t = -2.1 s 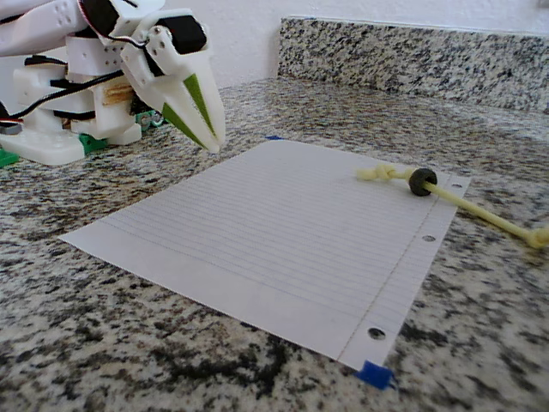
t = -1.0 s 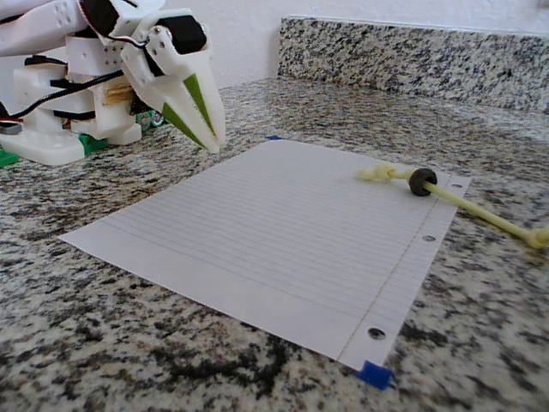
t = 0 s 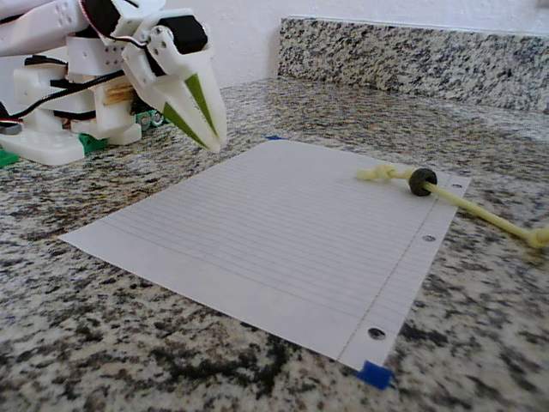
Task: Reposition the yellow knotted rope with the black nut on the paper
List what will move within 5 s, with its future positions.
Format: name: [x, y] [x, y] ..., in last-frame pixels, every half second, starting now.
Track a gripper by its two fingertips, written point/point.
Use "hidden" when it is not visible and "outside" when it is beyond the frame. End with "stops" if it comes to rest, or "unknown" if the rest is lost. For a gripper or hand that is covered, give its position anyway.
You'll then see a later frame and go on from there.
yellow knotted rope with black nut: [453, 199] [453, 199] [453, 199] [453, 199] [453, 199] [453, 199] [452, 199] [452, 198] [455, 193] [465, 179] [453, 156]
white gripper with green fingers: [215, 152]/[223, 148] [246, 114]/[257, 106] [286, 105]/[298, 96] [337, 134]/[345, 127] [368, 146]/[374, 139] [392, 157]/[396, 151] [389, 166]/[393, 159] [385, 175]/[389, 166] [389, 164]/[394, 155] [401, 124]/[411, 116] [412, 92]/[425, 85]

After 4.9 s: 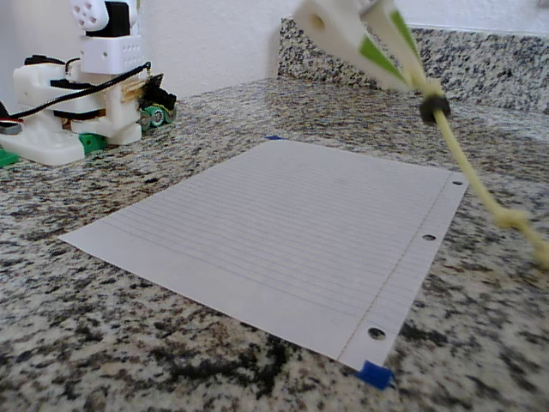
yellow knotted rope with black nut: [473, 168] [375, 108] [290, 86] [226, 121] [161, 156] [173, 172] [203, 184] [234, 196] [240, 198] stops
white gripper with green fingers: [412, 92]/[425, 85] outside outside outside [182, 19]/[192, 7] [208, 42]/[222, 25] [240, 71]/[260, 48] [272, 101]/[298, 70] [248, 130]/[286, 106] [210, 161]/[261, 145] [172, 191]/[237, 184]

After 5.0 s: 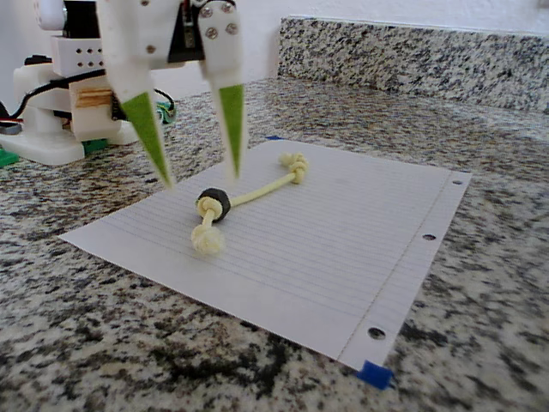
yellow knotted rope with black nut: [240, 198] [240, 198] [240, 198] [240, 198] [239, 197] [220, 197] [234, 168] [249, 138] [259, 115] [249, 117] [227, 127]
white gripper with green fingers: [172, 191]/[237, 184] [182, 217]/[236, 211] [189, 236]/[234, 230] [193, 243]/[230, 235] [196, 251]/[226, 241] [183, 191]/[211, 182] outside outside outside outside outside

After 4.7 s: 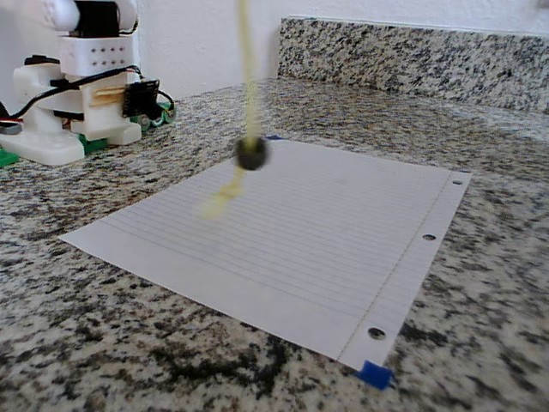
yellow knotted rope with black nut: [244, 118] [216, 132] [210, 143] [238, 151] [266, 158] [288, 170] [304, 181] stops
white gripper with green fingers: outside outside outside outside [313, 60]/[312, 50] [312, 64]/[313, 55] [304, 78]/[312, 70] [270, 122]/[304, 108] [254, 148]/[297, 134] [251, 161]/[290, 153] [247, 163]/[278, 156]

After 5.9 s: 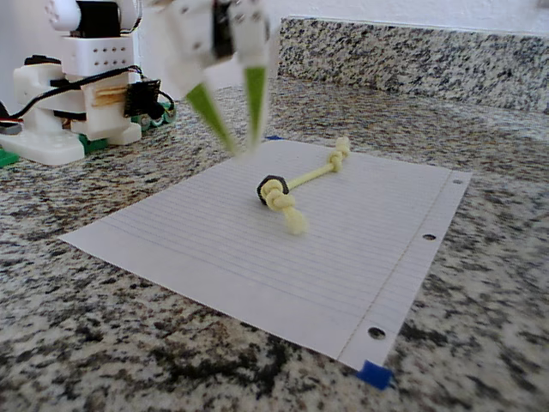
yellow knotted rope with black nut: [303, 182] [299, 185] [289, 191] [258, 207] [256, 209] [261, 210] [267, 211] [271, 212] stops
white gripper with green fingers: [239, 160]/[252, 155] [261, 175]/[272, 171] [271, 191]/[282, 187] [250, 198]/[263, 195] [280, 180]/[293, 176] [262, 196]/[273, 191] [244, 212]/[254, 206] [236, 224]/[245, 217] [271, 218]/[280, 211] [307, 212]/[315, 206] [314, 215]/[322, 208]

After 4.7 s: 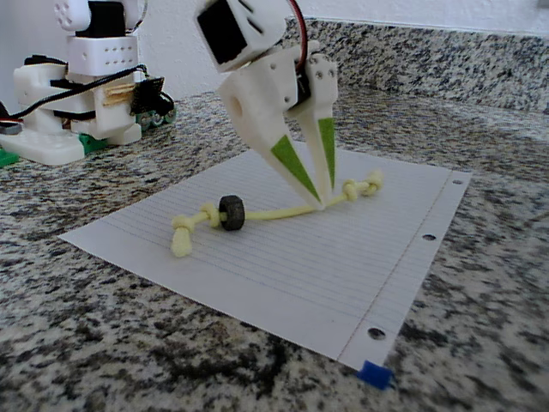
yellow knotted rope with black nut: [271, 212] [271, 212] [263, 210] [255, 209] [247, 207] stops
white gripper with green fingers: [321, 209]/[329, 203] [310, 218]/[318, 211] [317, 194]/[326, 187] [325, 170]/[334, 163] [332, 146]/[341, 139] [243, 100]/[252, 94] [217, 110]/[226, 105] [207, 134]/[215, 129] [198, 157]/[205, 154] stops

